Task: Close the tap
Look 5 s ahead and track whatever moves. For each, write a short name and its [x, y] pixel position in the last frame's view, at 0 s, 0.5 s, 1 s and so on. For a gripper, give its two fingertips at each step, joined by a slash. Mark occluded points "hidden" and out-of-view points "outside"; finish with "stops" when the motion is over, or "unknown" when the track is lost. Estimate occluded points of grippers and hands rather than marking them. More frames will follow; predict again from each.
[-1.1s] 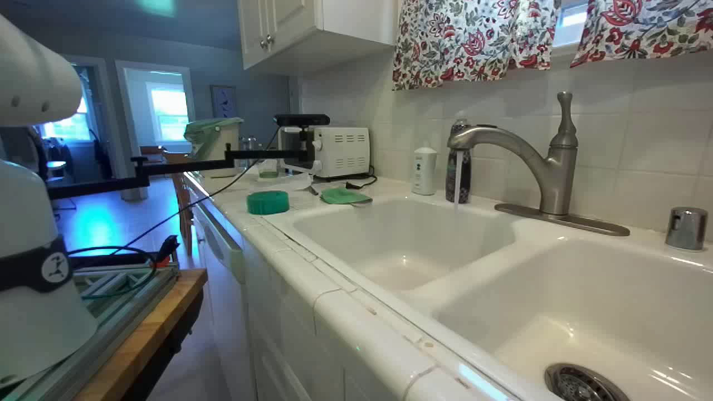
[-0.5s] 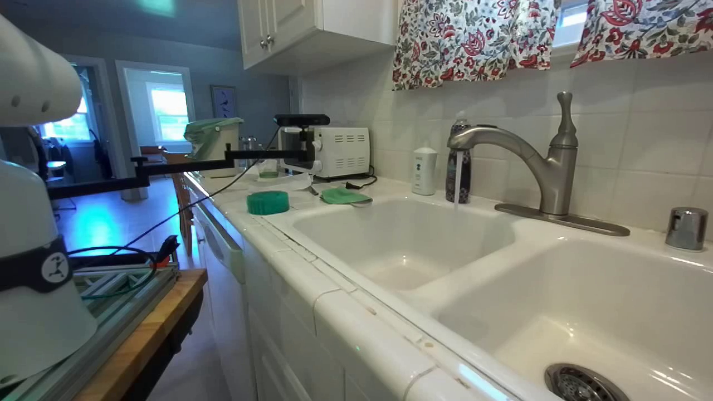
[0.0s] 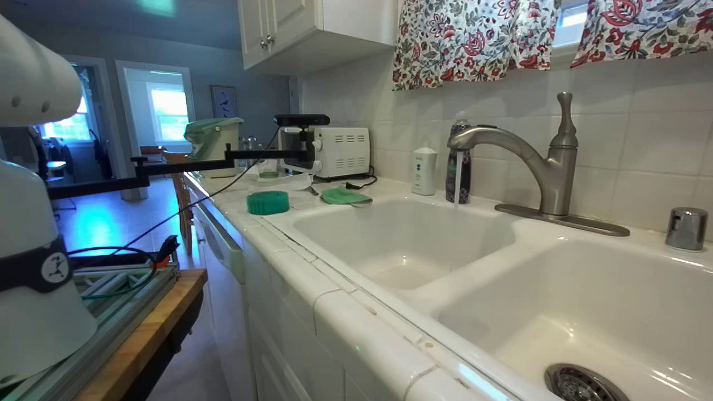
gripper: outside [448, 12]/[421, 51] [492, 30]/[463, 42] [531, 42]/[504, 36] [554, 52]/[531, 34] [560, 67]/[541, 42] [564, 91]/[547, 64] [565, 98]/[548, 70] [565, 97]/[548, 69] [568, 101]/[551, 73] [569, 110]/[552, 81]

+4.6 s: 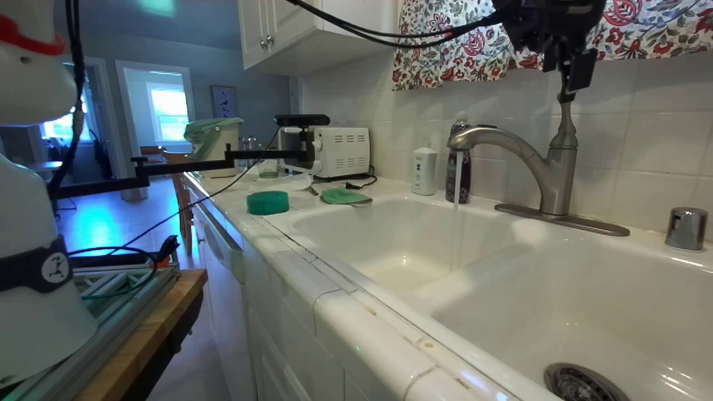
gripper: [566, 102]/[549, 74] [572, 110]/[555, 81] [582, 111]/[564, 82] [582, 122]/[563, 93] [582, 125]/[563, 96] [578, 128]/[561, 98] [575, 139]/[560, 109] [574, 137]/[560, 107] [570, 99]/[552, 73] [546, 70]/[522, 55] [521, 34]/[488, 34]

